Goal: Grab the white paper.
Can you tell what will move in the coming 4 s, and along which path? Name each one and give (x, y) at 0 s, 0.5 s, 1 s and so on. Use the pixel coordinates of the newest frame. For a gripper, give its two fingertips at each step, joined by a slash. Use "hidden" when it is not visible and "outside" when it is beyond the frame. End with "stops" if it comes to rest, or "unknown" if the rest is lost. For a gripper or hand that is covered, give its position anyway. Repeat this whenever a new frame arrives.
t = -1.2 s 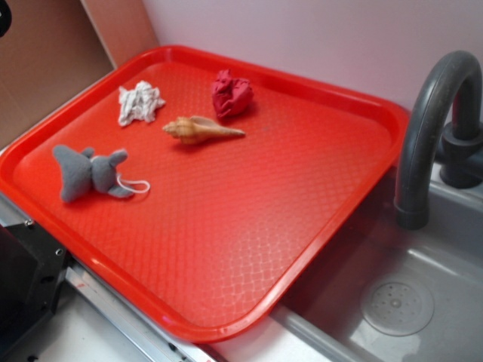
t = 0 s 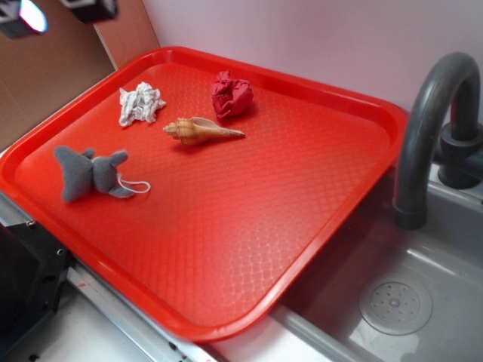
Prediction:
black robot gripper: (33, 32)/(88, 23) (82, 55)/(135, 50) (108, 71)/(155, 68) (121, 86)/(164, 84) (113, 103)/(156, 102) (123, 106)/(150, 107) outside outside outside

